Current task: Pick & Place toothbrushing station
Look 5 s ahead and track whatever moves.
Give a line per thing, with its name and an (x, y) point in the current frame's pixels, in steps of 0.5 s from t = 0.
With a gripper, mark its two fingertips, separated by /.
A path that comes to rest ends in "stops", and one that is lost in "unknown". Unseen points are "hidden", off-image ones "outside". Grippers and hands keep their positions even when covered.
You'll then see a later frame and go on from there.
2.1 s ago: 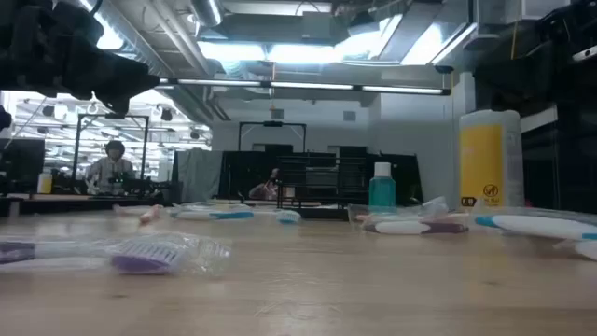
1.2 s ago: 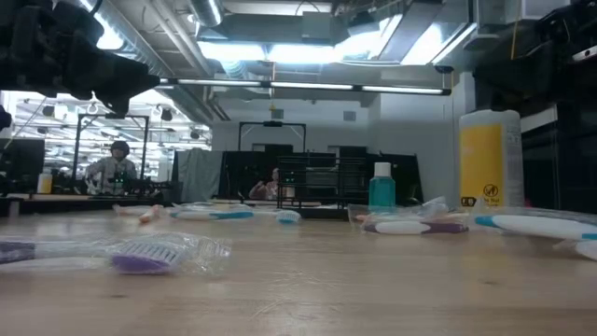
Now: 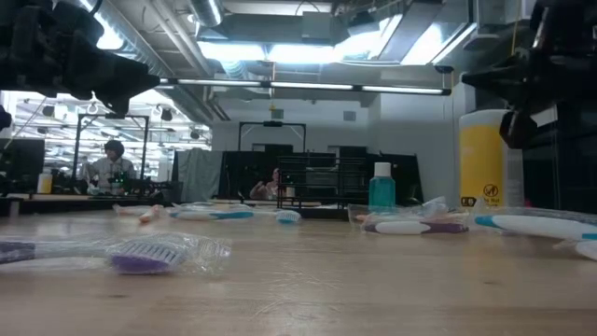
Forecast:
robot's left gripper: (159, 83)/(148, 73) (160, 40)/(148, 23) outside outside outside outside (137, 14)/(146, 5) (141, 10)/(150, 1) stops
robot's right gripper: (460, 80)/(460, 83) outside outside outside outside (401, 51)/(412, 56) (386, 129)/(414, 136) (379, 151)/(411, 156) (369, 156)/(400, 162) (367, 169)/(397, 174) (371, 170)/(390, 173)

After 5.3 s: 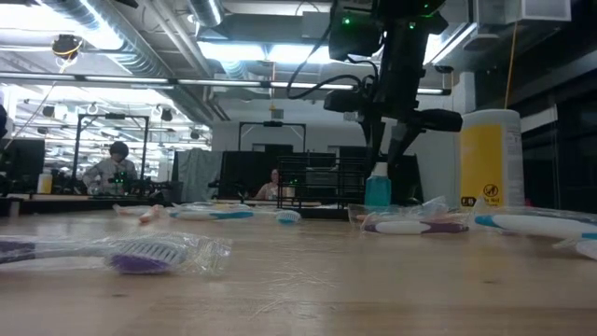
small teal mouthwash bottle: (378, 189) (319, 136) (319, 127) (323, 139) (323, 143) (322, 142) (321, 143) (323, 147) (323, 149) (321, 153) (320, 161)
robot's right gripper: (374, 170)/(386, 172) (322, 108)/(333, 113) (324, 99)/(333, 103) (324, 121)/(333, 123) (322, 121)/(331, 123) (321, 121)/(330, 123) (320, 124)/(330, 126) (322, 128)/(331, 130) (321, 129)/(333, 131) (319, 134)/(332, 136) (311, 139)/(325, 141)

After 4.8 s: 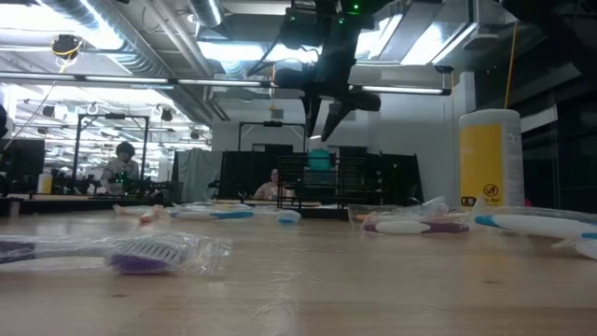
robot's left gripper: (133, 6)/outside (133, 6)/outside (133, 6)/outside (133, 6)/outside (133, 6)/outside (133, 6)/outside (133, 6)/outside (132, 6)/outside (132, 6)/outside (132, 6)/outside (156, 28)/(161, 21)
robot's right gripper: (311, 138)/(325, 141) (317, 138)/(330, 140) (317, 138)/(329, 139) (318, 131)/(331, 133) (324, 132)/(336, 133) (325, 131)/(338, 132) (329, 133)/(341, 133) (326, 132)/(338, 133) (327, 135)/(339, 136) (296, 126)/(307, 130) (324, 78)/(332, 84)

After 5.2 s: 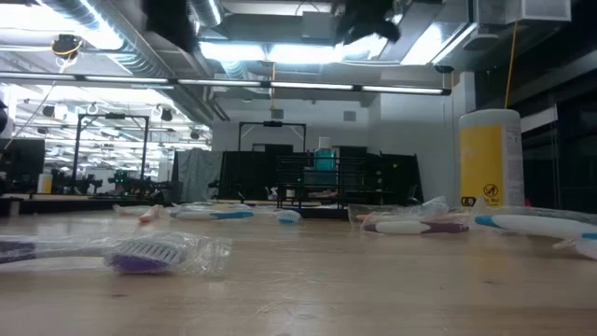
wrapped white and purple toothbrush: (245, 210) (245, 210) (245, 210) (245, 210) (245, 210) (245, 210) (265, 140) (285, 69) (300, 13) hidden hidden
robot's left gripper: (201, 60)/(204, 55) (245, 141)/(247, 138) (260, 181)/(261, 180) (269, 186)/(270, 182) (266, 210)/(266, 209) (253, 211)/(253, 211) (268, 150)/(268, 150) (282, 76)/(282, 76) (275, 17)/(275, 16) outside outside
robot's right gripper: (340, 35)/(347, 44) outside outside outside outside outside outside outside outside outside outside

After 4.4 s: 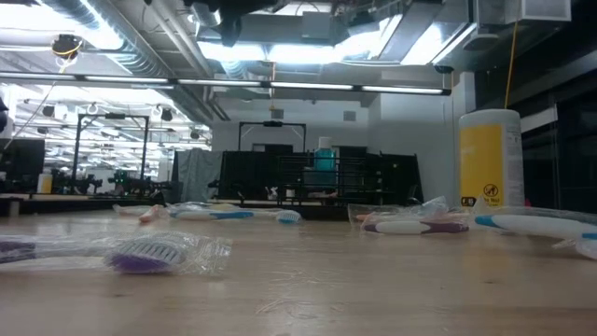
wrapped white and purple toothbrush: hidden hidden hidden hidden hidden hidden hidden hidden (319, 6) (340, 27) (350, 65)
robot's left gripper: (279, 1)/(279, 1) outside (277, 7)/(277, 7) outside outside outside outside outside (242, 13)/outside outside outside
robot's right gripper: outside outside outside outside outside outside outside outside outside outside (350, 23)/(350, 23)

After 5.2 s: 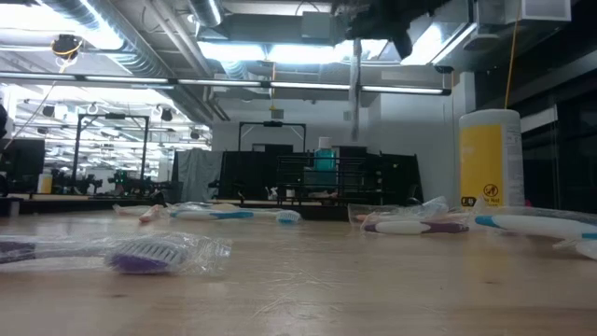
wrapped white and purple toothbrush: (355, 82) (352, 95) (353, 108) (357, 133) (360, 150) (355, 160) (346, 171) (340, 178) stops
wrapped white and blue toothbrush: (410, 211) (410, 211) (410, 211) (410, 211) (410, 211) (410, 211) (410, 211) (411, 211) (411, 212) (411, 213) (397, 149)
robot's right gripper: (346, 40)/(346, 40) (347, 58)/(347, 58) (348, 60)/(348, 60) (355, 87)/(355, 87) (362, 106)/(364, 108) (354, 93)/(363, 107) (371, 47)/(376, 64) (439, 108)/(450, 123) (440, 167)/(458, 178) (438, 209)/(456, 216) (407, 144)/(408, 145)

